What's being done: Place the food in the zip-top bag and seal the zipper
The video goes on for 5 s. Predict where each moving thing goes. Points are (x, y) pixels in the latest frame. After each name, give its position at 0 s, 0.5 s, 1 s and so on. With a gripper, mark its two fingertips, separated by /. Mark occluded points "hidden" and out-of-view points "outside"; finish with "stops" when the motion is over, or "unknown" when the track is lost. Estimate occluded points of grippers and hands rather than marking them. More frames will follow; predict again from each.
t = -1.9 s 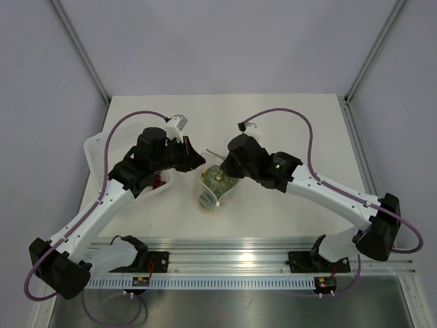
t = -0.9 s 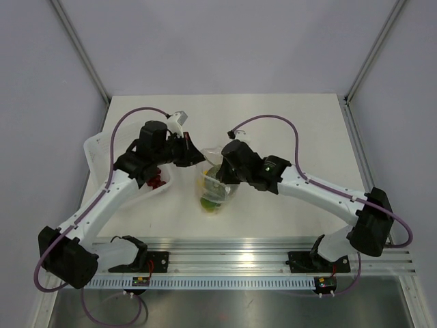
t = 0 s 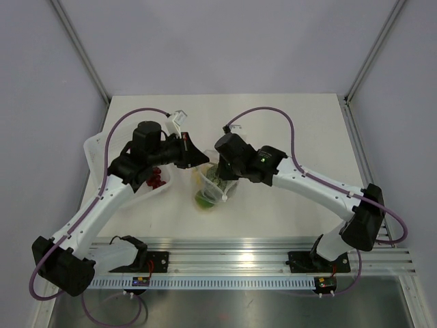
clear zip-top bag: (214, 180) (208, 180) (219, 180) (220, 178) (220, 178) (220, 176) (222, 170) (221, 175) (223, 176) (223, 171) (223, 168)
yellow toy food: (199, 176) (193, 172) (212, 172) (214, 166) (215, 168) (216, 164) (219, 158) (216, 161) (217, 163) (214, 166) (210, 168)
small green toy fruit: (205, 199) (196, 193) (208, 201) (204, 195) (206, 196) (212, 192) (238, 183) (242, 181) (244, 180) (242, 179) (240, 179)
robot's left gripper: (209, 158)/(209, 158) (211, 158)/(211, 158) (212, 156)/(212, 156) (212, 155)/(212, 155) (212, 156)/(212, 156) (207, 156)/(207, 156) (197, 160)/(211, 162) (187, 163)/(200, 165) (202, 168)/(202, 168) (201, 164)/(201, 164) (201, 160)/(201, 160)
robot's right gripper: (219, 173)/(219, 173) (210, 177)/(211, 177) (217, 182)/(228, 181) (249, 174)/(261, 178) (234, 175)/(240, 178) (238, 170)/(238, 170) (227, 155)/(227, 155) (220, 160)/(220, 160) (221, 162)/(224, 161) (229, 162)/(235, 161) (251, 166)/(263, 160)

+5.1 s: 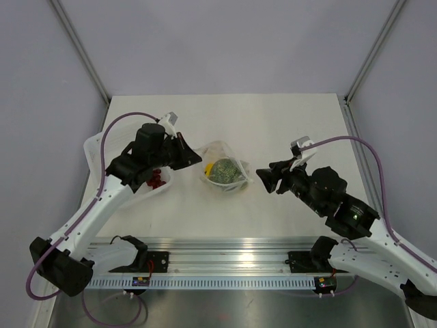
clear zip-top bag: (223, 167) (221, 166) (220, 166) (220, 165) (224, 168) (227, 175) (227, 185) (230, 190) (228, 193) (228, 191) (227, 189)
green netted melon: (224, 173) (221, 171) (221, 171) (222, 171) (226, 174) (229, 182) (225, 190) (228, 194) (227, 197) (228, 195) (230, 192)
yellow toy food: (209, 169) (206, 171) (206, 171) (207, 171) (214, 178) (224, 191) hidden hidden hidden hidden (211, 195)
small green toy fruit: (239, 178) (238, 181) (238, 181) (238, 182) (245, 186) (250, 195) (243, 207) (244, 213) (241, 216) (244, 208) (248, 195)
robot's left gripper: (200, 158)/(201, 158) (196, 153)/(196, 153) (196, 153)/(196, 153) (196, 155)/(199, 153) (176, 138)/(191, 146) (212, 145)/(217, 165) (234, 165)/(234, 184) (240, 174)/(239, 188) (241, 180)/(241, 185) (242, 181)/(242, 183) (239, 175)/(239, 177)
robot's right gripper: (256, 170)/(268, 164) (248, 187)/(257, 181) (239, 186)/(245, 181) (242, 178)/(242, 178) (244, 166)/(244, 166) (237, 174)/(237, 174) (240, 183)/(240, 183) (240, 185)/(240, 185) (239, 185)/(239, 185) (242, 181)/(242, 181) (245, 173)/(245, 173)

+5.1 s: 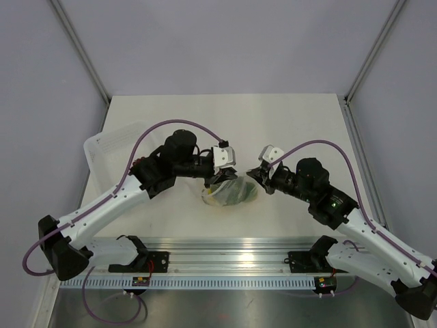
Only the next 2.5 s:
clear zip-top bag: (227, 188) (229, 186) (232, 182) (237, 174) (248, 152) (270, 142)
green netted melon: (230, 191) (230, 187) (235, 182) (241, 174) (252, 150) (273, 138)
yellow toy food: (211, 195) (215, 201) (218, 197) (224, 190) (238, 164) (257, 134)
small green toy fruit: (249, 191) (247, 188) (251, 185) (256, 178) hidden hidden
robot's left gripper: (237, 174)/(237, 176) (215, 173)/(216, 175) (196, 177)/(197, 179) (196, 176)/(197, 178) (216, 129)/(217, 130) (203, 124)/(218, 144)
robot's right gripper: (248, 171)/(248, 171) (261, 160)/(261, 160) (270, 155)/(270, 155) (271, 151)/(271, 151) (288, 108)/(288, 108) (289, 133)/(315, 135)

